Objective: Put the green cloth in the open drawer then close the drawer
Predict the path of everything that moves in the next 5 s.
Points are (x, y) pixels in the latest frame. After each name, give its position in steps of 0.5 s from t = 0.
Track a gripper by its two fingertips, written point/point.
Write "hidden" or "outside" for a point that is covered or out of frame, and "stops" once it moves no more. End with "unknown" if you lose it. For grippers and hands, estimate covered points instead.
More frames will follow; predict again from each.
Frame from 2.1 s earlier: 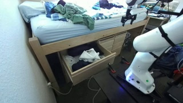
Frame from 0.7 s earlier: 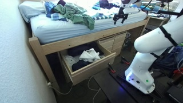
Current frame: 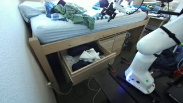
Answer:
gripper: (108, 22)/(101, 19) (108, 21)/(101, 19) (103, 22)/(97, 19) (94, 21)/(88, 15) (89, 22)/(83, 18) (88, 21)/(82, 17) (83, 17)/(77, 15) (80, 15)/(74, 15) (78, 16)/(72, 16) (75, 16)/(73, 16) (76, 11)/(74, 11)

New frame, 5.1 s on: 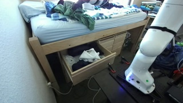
green cloth: (76, 14) (76, 16) (77, 18) (78, 19) (78, 19) (80, 21) (82, 23) (84, 25) (86, 26) (86, 28) (84, 35)
gripper: (76, 11)/(75, 10) (79, 10)/(77, 9) (81, 10)/(79, 9) (82, 9)/(80, 9) (82, 10)/(80, 10) (82, 8)/(80, 7) outside outside outside outside (87, 12)/(85, 12)

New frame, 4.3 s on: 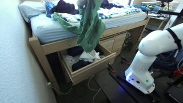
green cloth: (87, 26) (84, 33) (83, 39) (82, 48) (82, 55) (82, 57) (82, 57) (81, 58) (79, 60) (78, 61) (78, 61)
gripper: outside (87, 7)/(85, 7) (87, 22)/(85, 22) (86, 34)/(84, 35) (87, 43)/(85, 43) (86, 46)/(85, 47) (86, 46)/(85, 46) (86, 51)/(84, 51) (82, 58)/(81, 59) (80, 61)/(79, 62) (80, 62)/(79, 62)

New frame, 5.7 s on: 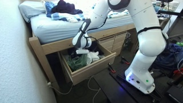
gripper: (76, 61)/(74, 61) (75, 63)/(73, 63) (74, 63)/(73, 63) (75, 62)/(70, 62) (77, 60)/(70, 61) (77, 57)/(70, 58) (78, 58)/(73, 59) (78, 60)/(78, 60) (84, 64)/(84, 64) (89, 67)/(89, 67) (92, 69)/(92, 69)

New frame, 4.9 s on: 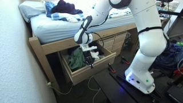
green cloth: (77, 60) (77, 60) (77, 60) (77, 60) (77, 60) (75, 57) (74, 55) (72, 54) (71, 53) stops
wooden drawer: (87, 62) (87, 62) (87, 62) (87, 62) (87, 62) (85, 59) (84, 57) (82, 56) (81, 55) (81, 54) (80, 54)
gripper: (92, 68)/(92, 68) (93, 69)/(93, 69) (93, 69)/(93, 69) (93, 70)/(93, 70) (92, 70)/(92, 70) (89, 67)/(89, 67) (86, 64)/(86, 64) (83, 62)/(83, 62) (80, 61)/(80, 61) (79, 60)/(79, 60) (79, 59)/(79, 59)

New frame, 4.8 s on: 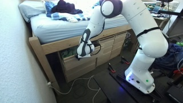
gripper: (79, 60)/(79, 60) (78, 59)/(78, 59) (78, 58)/(78, 58) (78, 58)/(78, 58) (78, 58)/(78, 58) (79, 59)/(75, 60) (79, 60)/(73, 61) (78, 60)/(75, 61) (78, 57)/(78, 57) (78, 57)/(78, 57) (77, 56)/(77, 56)

